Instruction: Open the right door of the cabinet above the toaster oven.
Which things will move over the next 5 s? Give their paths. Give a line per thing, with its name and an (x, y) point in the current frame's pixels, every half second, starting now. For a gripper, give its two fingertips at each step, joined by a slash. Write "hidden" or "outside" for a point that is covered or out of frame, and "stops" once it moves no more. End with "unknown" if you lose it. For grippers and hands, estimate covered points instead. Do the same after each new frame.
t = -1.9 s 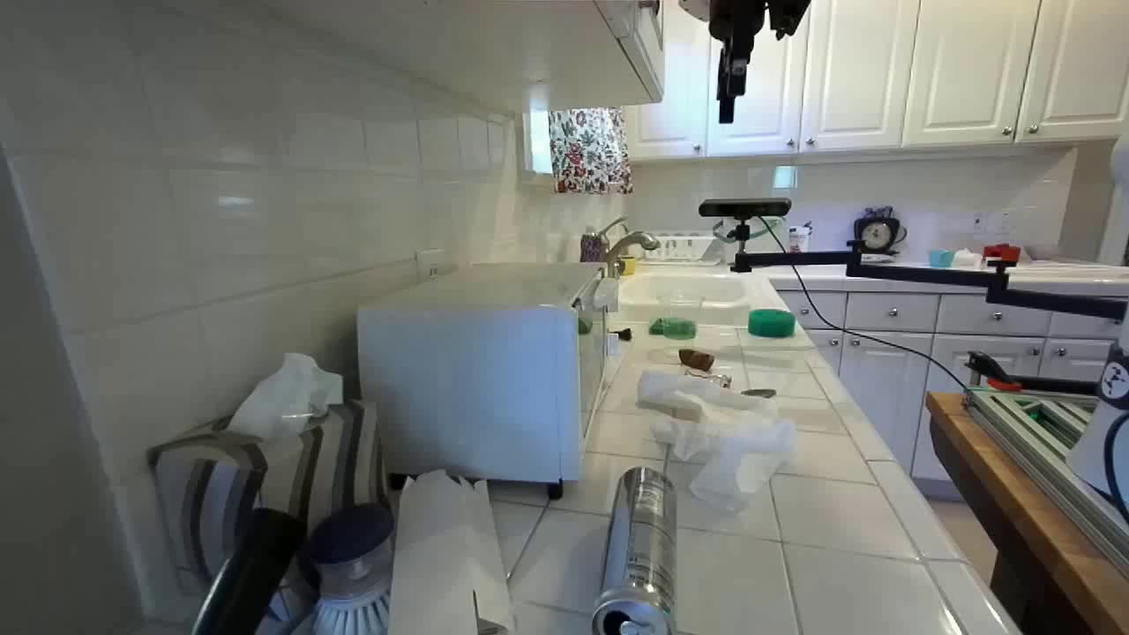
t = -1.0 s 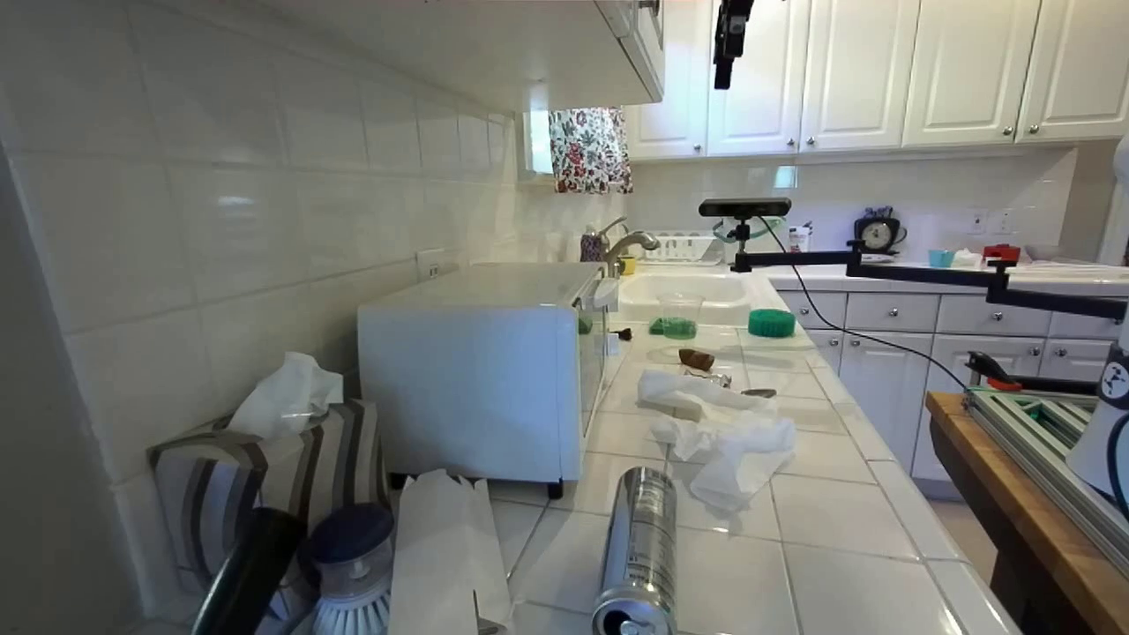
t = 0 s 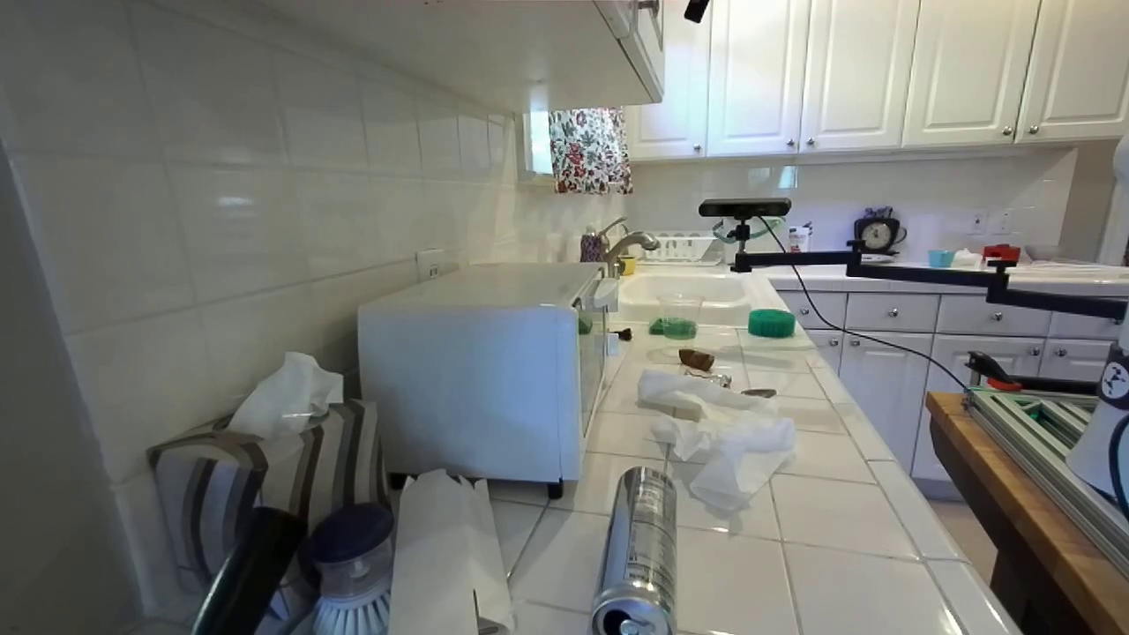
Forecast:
black robot gripper: (692, 19)/(693, 18) (695, 13)/(697, 11) (691, 7)/(693, 6) (684, 5)/(685, 4) (690, 6)/(692, 4) (690, 8)/(692, 6) (676, 7)/(685, 8) (655, 3)/(675, 10) (644, 2)/(667, 9) (659, 2)/(678, 5) (688, 0)/(704, 0)

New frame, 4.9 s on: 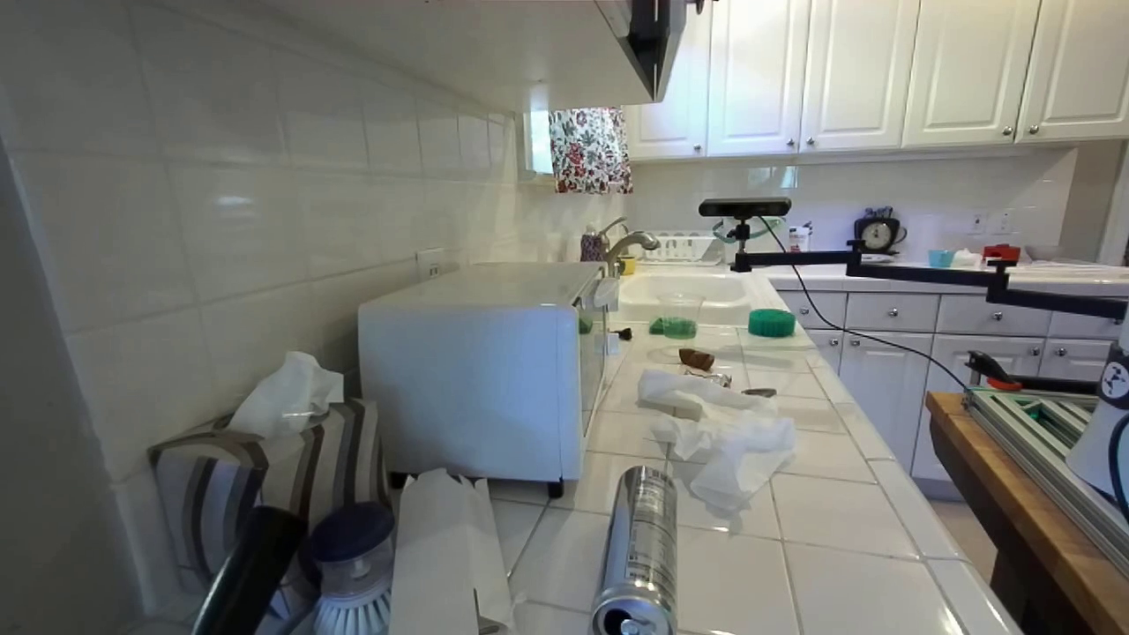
white cabinet door: (670, 37) (649, 42) (647, 42) (647, 42) (647, 42) (647, 42) (647, 42) (647, 42) (647, 42) (652, 40) (674, 35)
black robot gripper: (688, 0)/(704, 0) outside outside (669, 2)/(688, 7) (657, 1)/(678, 7) (647, 0)/(670, 5) (647, 0)/(670, 5) (645, 2)/(668, 9) (644, 4)/(667, 11) (659, 2)/(680, 9) (704, 0)/(720, 5)

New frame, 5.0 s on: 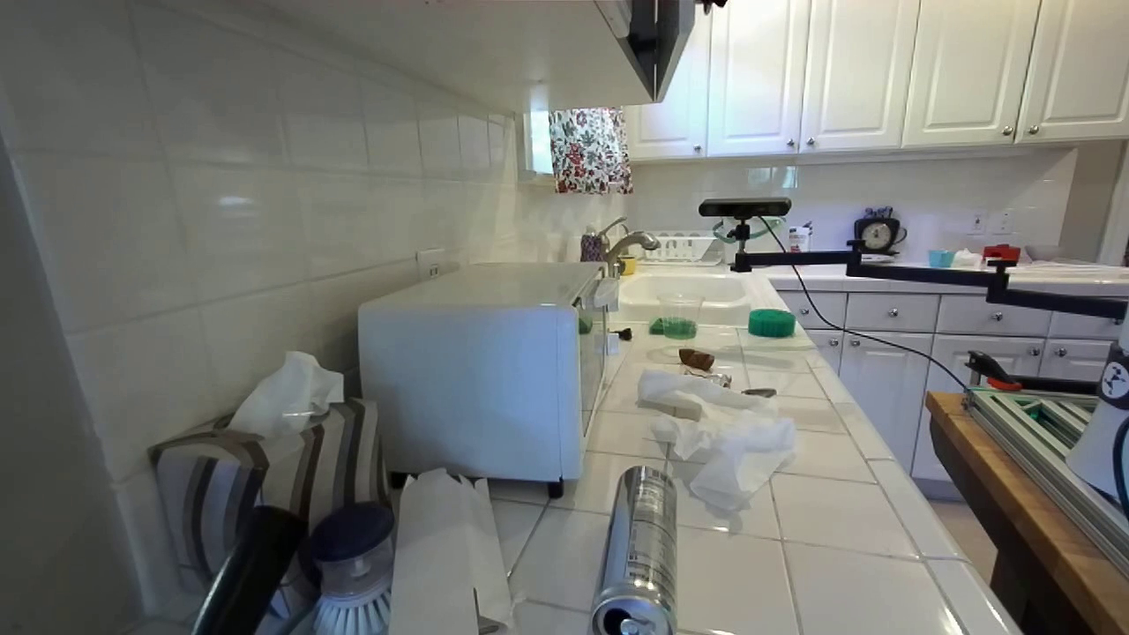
white cabinet door: (674, 35) (696, 34) (716, 34) (729, 34) (736, 34) (743, 35) stops
black robot gripper: (704, 0)/(720, 5) (751, 0)/(765, 4) (793, 0)/(802, 4) (817, 0)/(824, 5) (832, 1)/(836, 7) (845, 3)/(846, 9) (857, 5)/(856, 12) (869, 9)/(866, 14) outside outside outside

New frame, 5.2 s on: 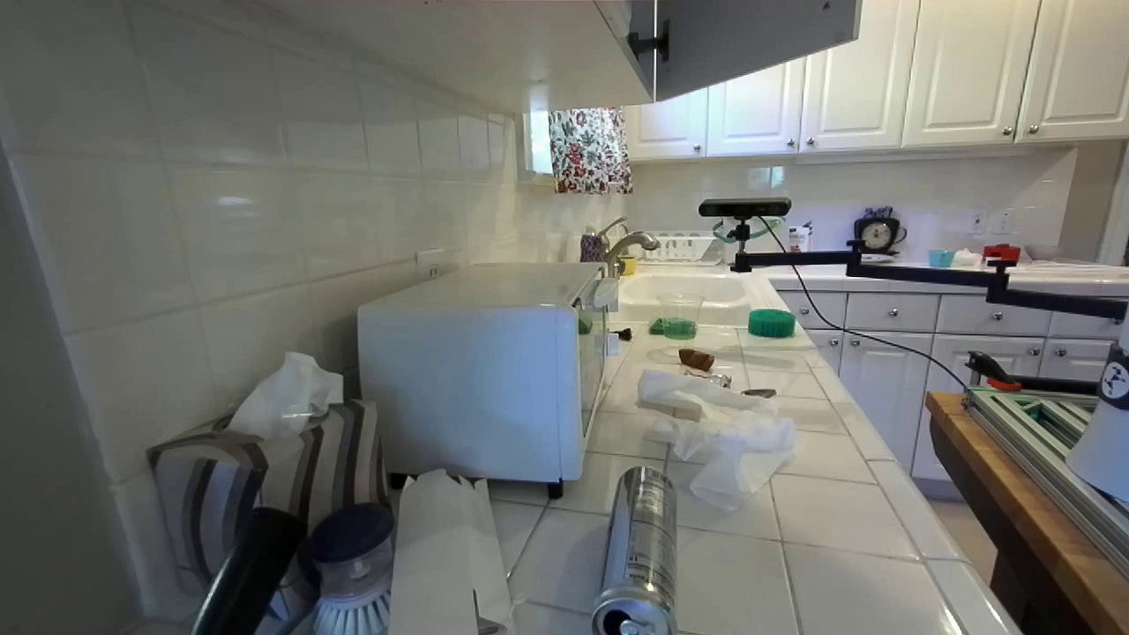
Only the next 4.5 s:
white cabinet door: (751, 35) (755, 35) (761, 36) (768, 38) (774, 39) stops

